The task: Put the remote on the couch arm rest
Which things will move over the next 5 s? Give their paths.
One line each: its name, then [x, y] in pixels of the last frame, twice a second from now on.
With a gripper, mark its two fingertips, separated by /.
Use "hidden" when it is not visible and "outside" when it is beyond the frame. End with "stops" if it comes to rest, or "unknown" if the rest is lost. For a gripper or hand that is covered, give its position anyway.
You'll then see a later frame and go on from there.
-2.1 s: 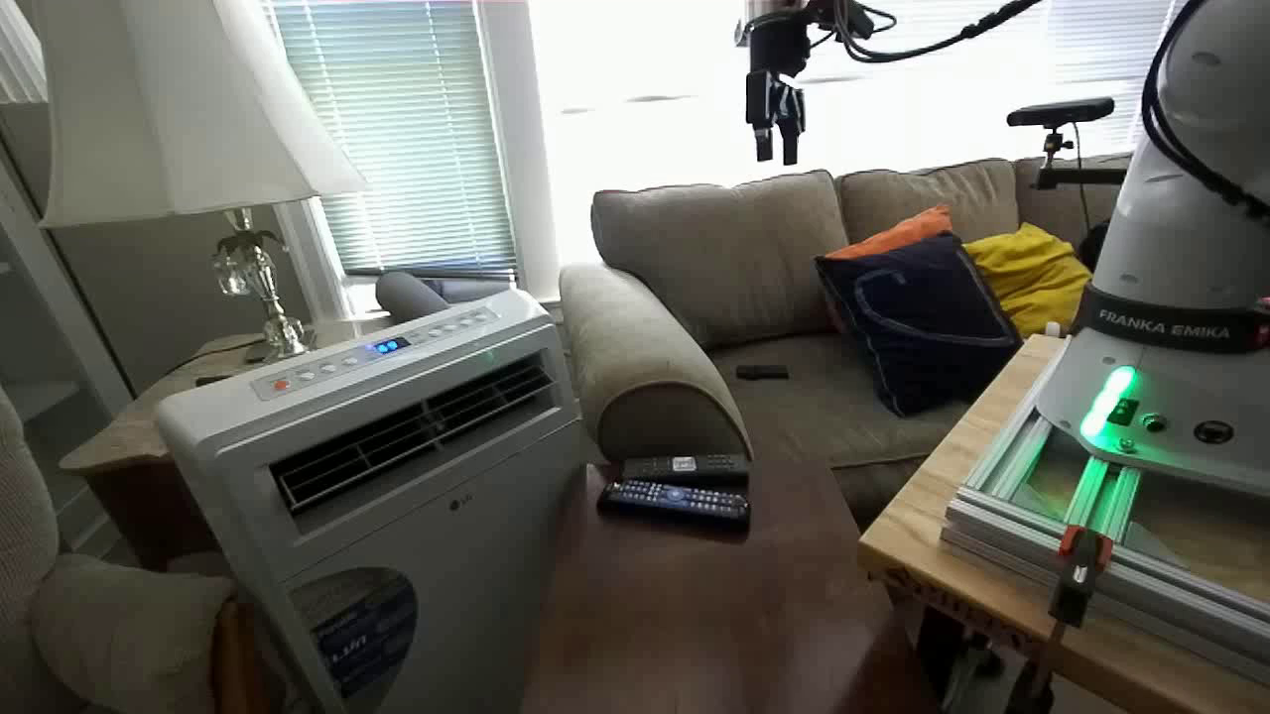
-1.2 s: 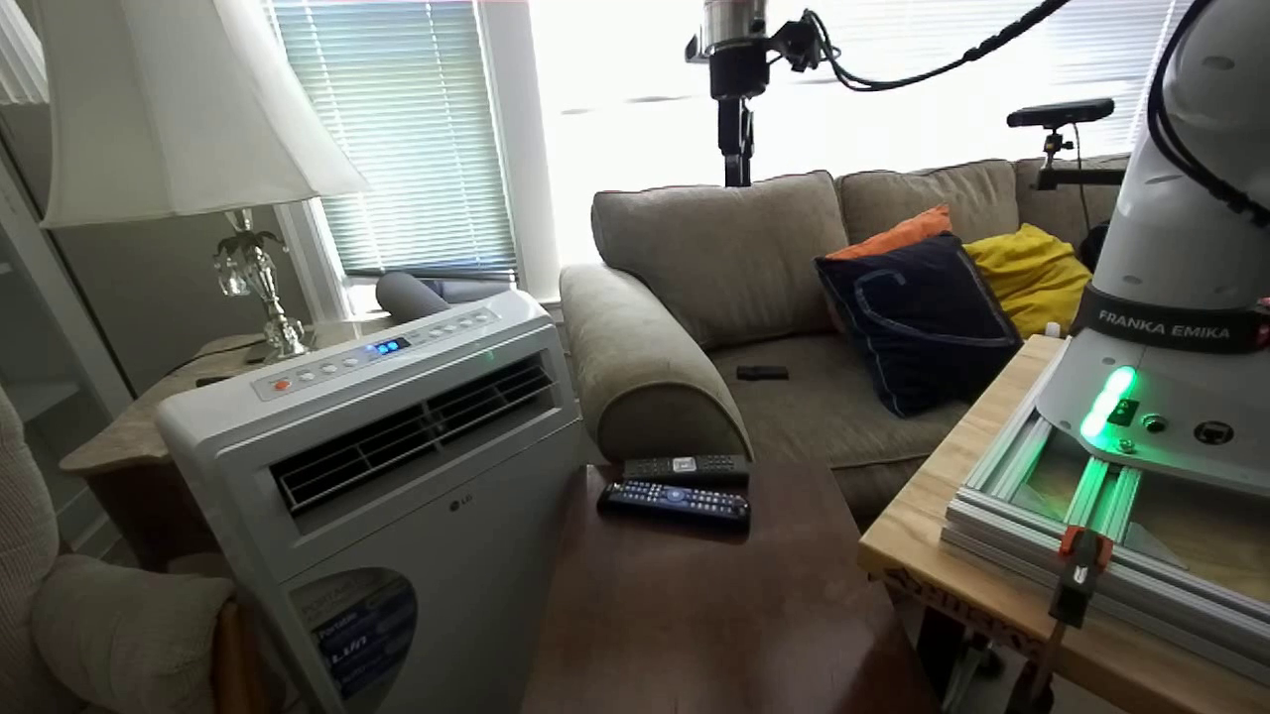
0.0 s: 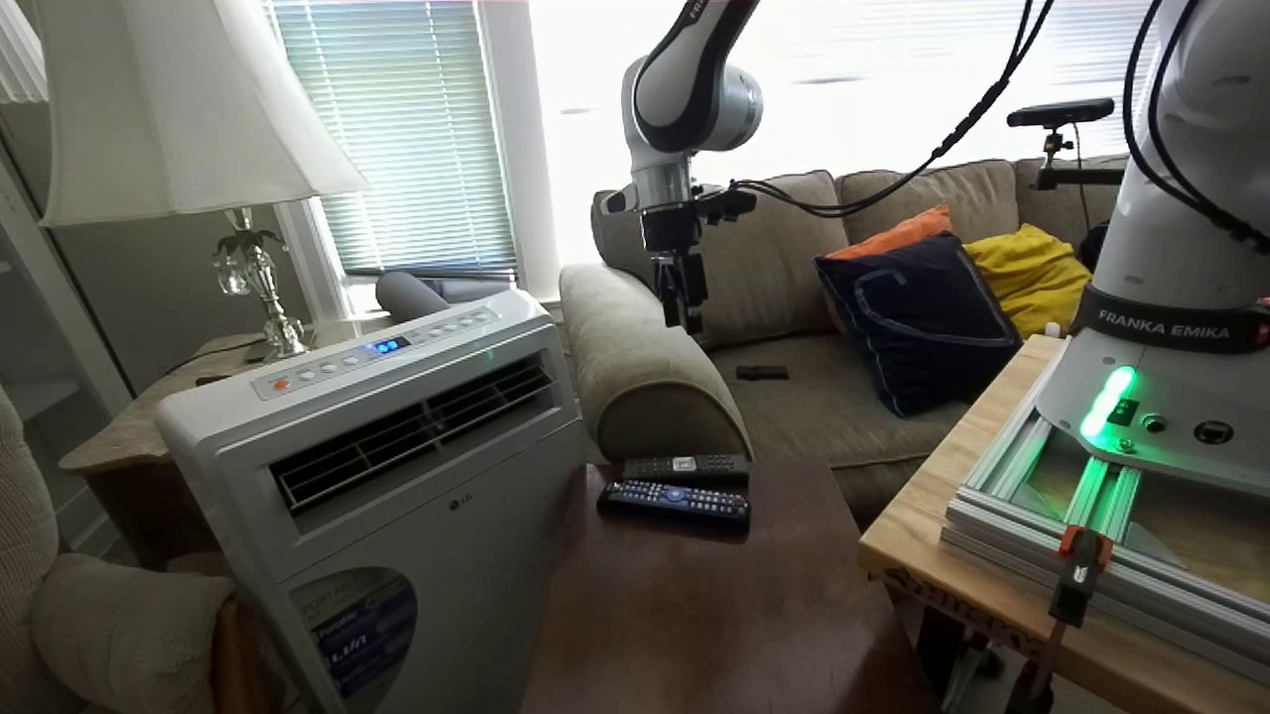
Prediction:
gripper: [674, 325]/[694, 333] [677, 329]/[695, 339] [708, 376]/[721, 398] [718, 411]/[734, 441] [692, 436]/[712, 471] [695, 434]/[706, 470] [701, 432]/[696, 468] [688, 457]/[681, 494] [681, 467]/[677, 490] [686, 439]/[682, 461] [701, 389]/[699, 410]

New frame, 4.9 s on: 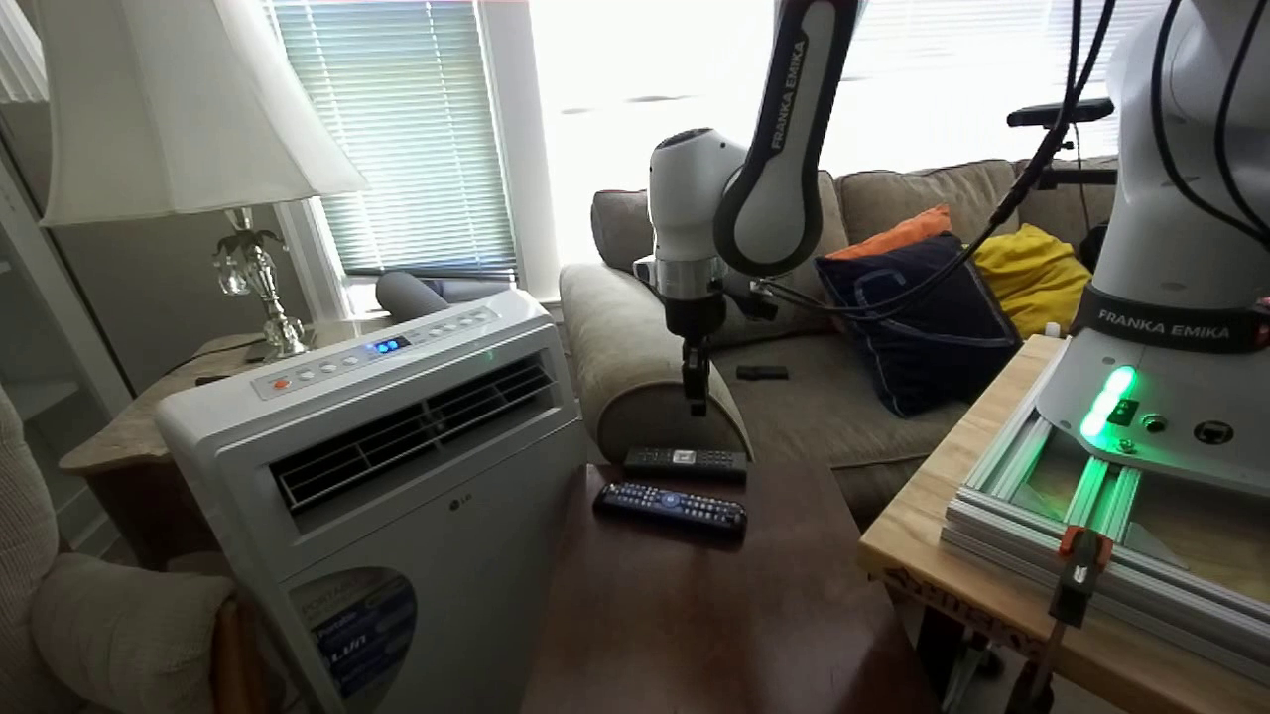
dark remote with white label: [685, 462] [685, 462] [685, 462] [685, 462] [685, 462] [685, 463] [685, 466] [688, 466] [699, 443] [694, 414] [678, 316]
gripper: [699, 393]/[697, 413] [708, 386]/[709, 407] [713, 384]/[713, 406] [728, 375]/[727, 408] [719, 414]/[715, 449] [680, 456]/[672, 493] [655, 457]/[645, 493] [661, 459]/[654, 480] [677, 440]/[671, 462] [672, 420]/[666, 441] [649, 317]/[647, 335]

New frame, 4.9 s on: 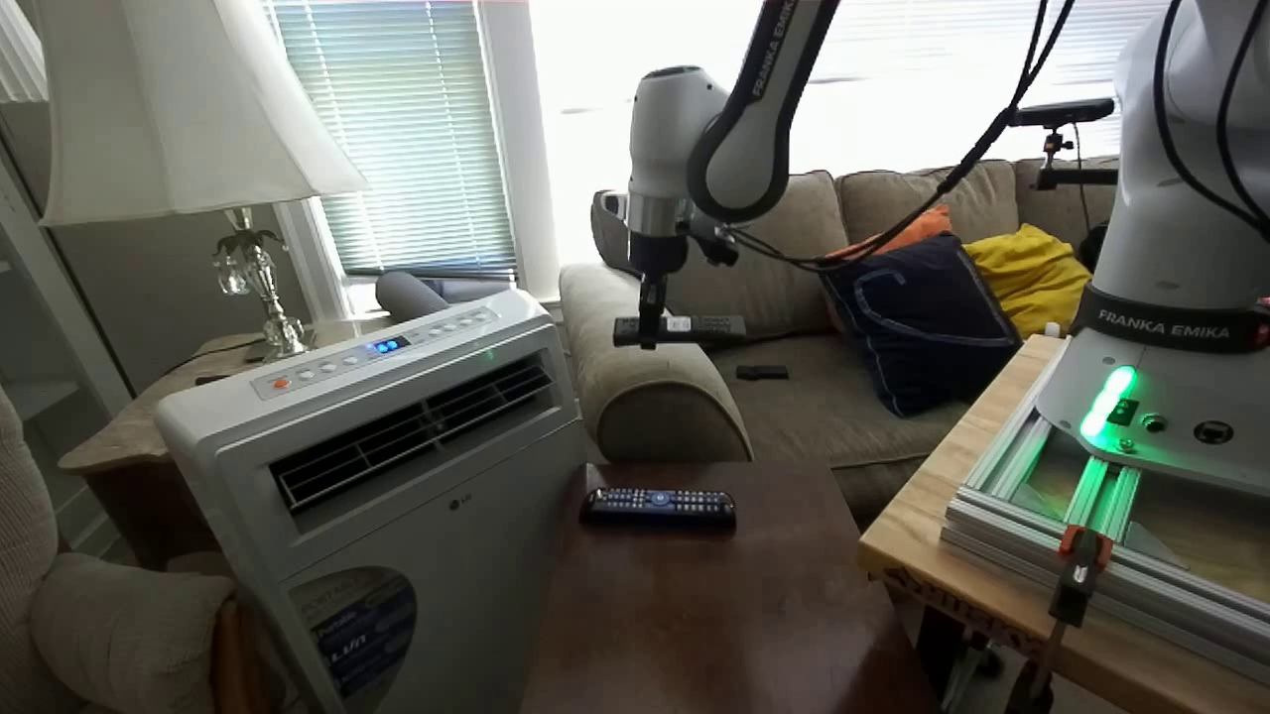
dark remote with white label: [679, 329] [670, 238] [659, 234] [645, 235] [644, 263] [650, 292] [649, 303] [641, 298] [636, 294] [646, 294] [646, 300]
gripper: [649, 334]/[647, 352] [647, 239]/[641, 255] [636, 235]/[631, 251] [620, 230]/[619, 244] [625, 271]/[624, 282] [632, 303]/[632, 309] [632, 318]/[632, 324] [621, 301]/[614, 309] [627, 291]/[611, 300] [648, 286]/[627, 294] [661, 293]/[638, 301]

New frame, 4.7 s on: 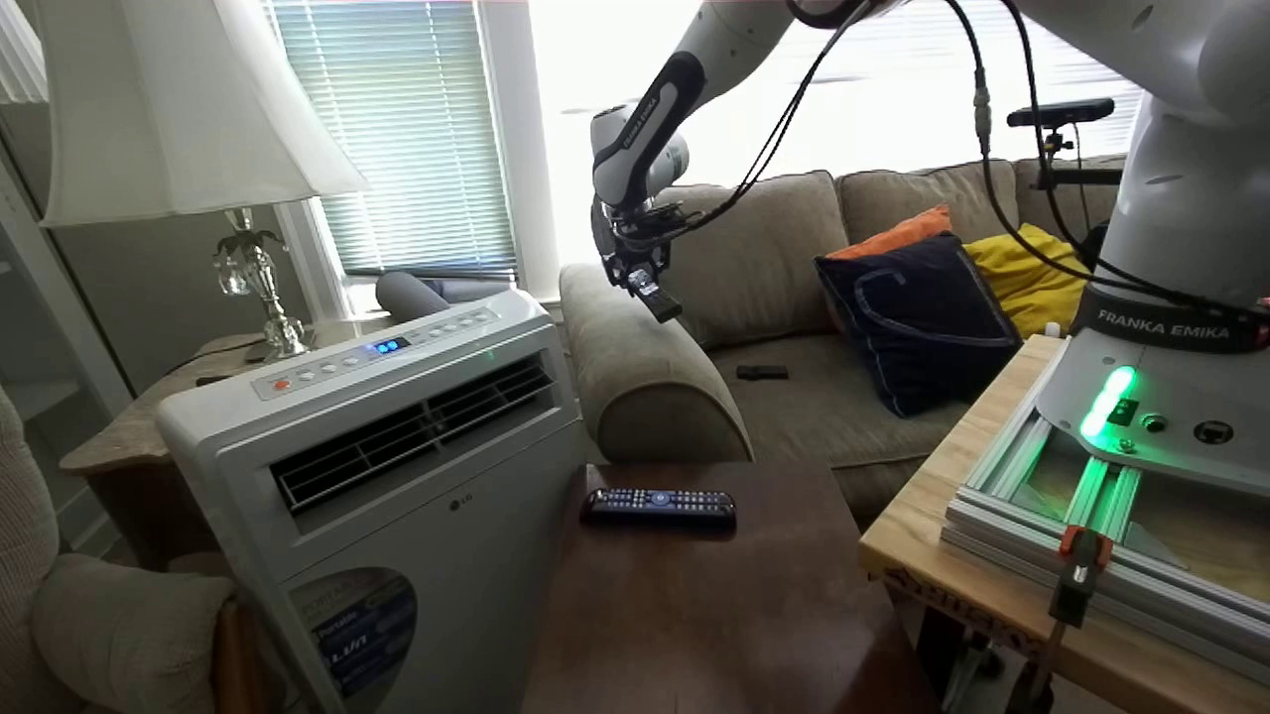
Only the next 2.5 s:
dark remote with white label: [651, 294] [642, 306] [633, 318] stops
gripper: [656, 288]/[634, 295] [663, 299]/[639, 306] [653, 313]/[630, 321] [645, 317]/[621, 325] [649, 307]/[620, 318] [648, 250]/[610, 265]

